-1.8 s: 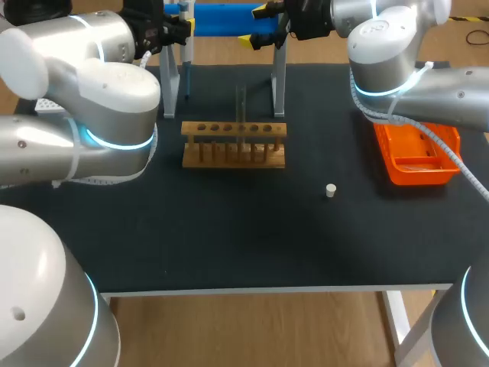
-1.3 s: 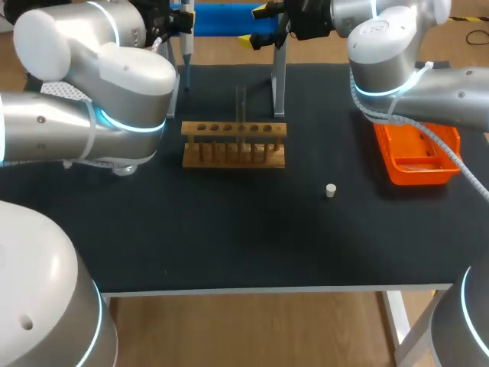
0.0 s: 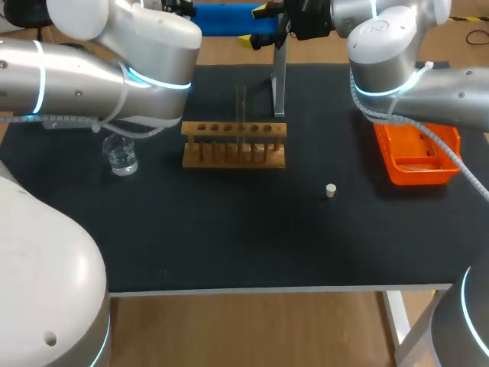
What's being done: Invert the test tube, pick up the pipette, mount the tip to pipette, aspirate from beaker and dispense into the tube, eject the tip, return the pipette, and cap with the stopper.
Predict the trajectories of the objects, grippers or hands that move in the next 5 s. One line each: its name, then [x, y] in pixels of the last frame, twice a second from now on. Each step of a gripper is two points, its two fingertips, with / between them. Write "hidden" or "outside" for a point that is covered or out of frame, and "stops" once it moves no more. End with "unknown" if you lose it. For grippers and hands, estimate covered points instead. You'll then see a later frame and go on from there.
robot's left gripper: [180, 5]/[189, 6] [181, 7]/[190, 9] [184, 14]/[193, 15] [184, 19]/[193, 20] [174, 19]/[202, 22] [169, 14]/[205, 19] [173, 21]/[206, 34] [193, 42]/[215, 65] [211, 58]/[225, 84] [224, 65]/[232, 90] [237, 71]/[241, 95]

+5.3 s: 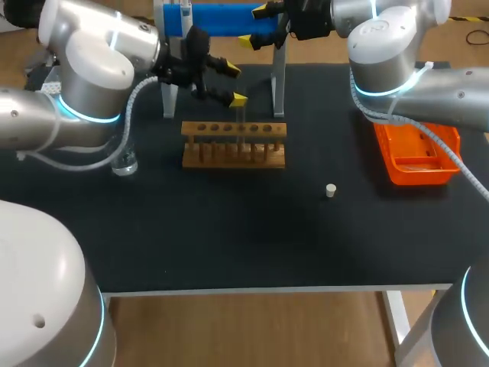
robot's left gripper: [240, 74]/[246, 98] [247, 84]/[254, 109] [250, 89]/[257, 113] [251, 91]/[258, 116] stops
robot's right gripper: [238, 40]/[250, 17] [238, 40]/[250, 17] [238, 40]/[250, 17] [238, 40]/[250, 17] [238, 40]/[250, 17] [238, 40]/[250, 17] [238, 40]/[250, 17] [247, 56]/[258, 33] [286, 96]/[297, 70] [321, 134]/[330, 106] [337, 161]/[345, 133]

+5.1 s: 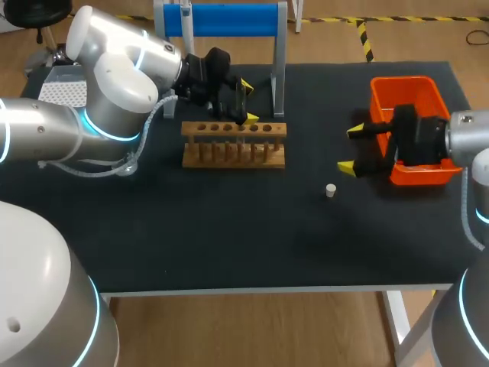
robot's right gripper: [337, 165]/[344, 137] [333, 181]/[341, 154] [329, 193]/[337, 165] [324, 197]/[334, 171] [322, 197]/[334, 172] [322, 198]/[333, 172] [322, 197]/[334, 172] [322, 196]/[334, 172] [322, 199]/[333, 178] [324, 196]/[330, 184] [322, 195]/[329, 183]

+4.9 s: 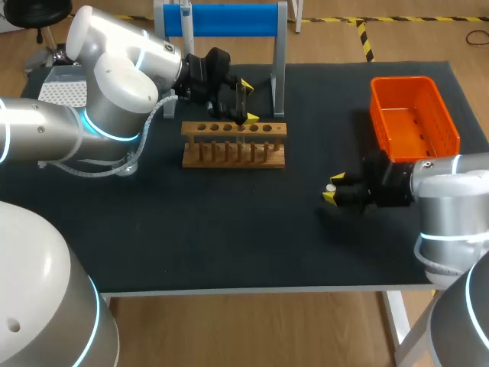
small white stopper: [331, 190] [331, 190] [331, 190] [330, 190] [328, 188] [325, 159] [324, 137] [325, 134] [312, 116] [287, 92] [267, 80]
robot's right gripper: [322, 196]/[329, 183] [323, 195]/[329, 183] [324, 194]/[329, 184] [323, 193]/[328, 184] [323, 191]/[326, 186] [320, 163]/[323, 158] [317, 134]/[319, 129] [319, 133]/[320, 128] [307, 114]/[308, 108] [281, 89]/[282, 83] [260, 81]/[260, 76]

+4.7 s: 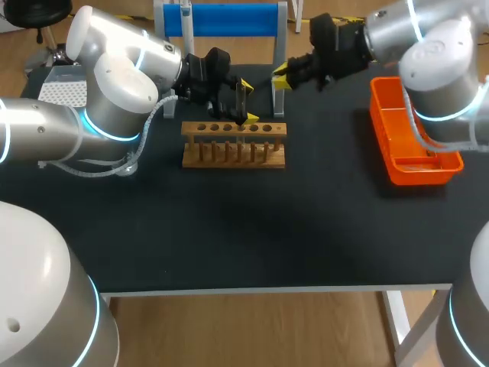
small white stopper: [277, 83] [260, 78] [246, 74] [241, 75] [241, 80] [241, 80] [241, 78] [241, 80] [241, 84] stops
robot's right gripper: [271, 84]/[272, 79] [253, 78]/[254, 73] [240, 75]/[240, 70] [234, 75]/[234, 70] [235, 80]/[235, 75] [234, 79]/[234, 74] [234, 78]/[234, 73] [233, 81]/[233, 76] [234, 85]/[234, 80] [234, 86]/[234, 81] [236, 97]/[236, 86]

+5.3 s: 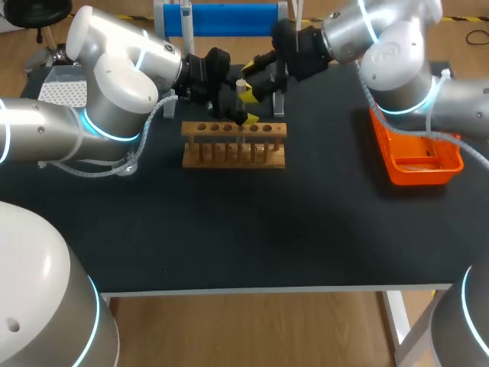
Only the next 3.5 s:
robot's right gripper: [239, 98]/[240, 76] [246, 96]/[246, 73] [244, 81]/[244, 79] [238, 78]/[238, 78] [234, 81]/[234, 81] [234, 83]/[234, 83] [236, 76]/[236, 75] [263, 89]/[264, 71]

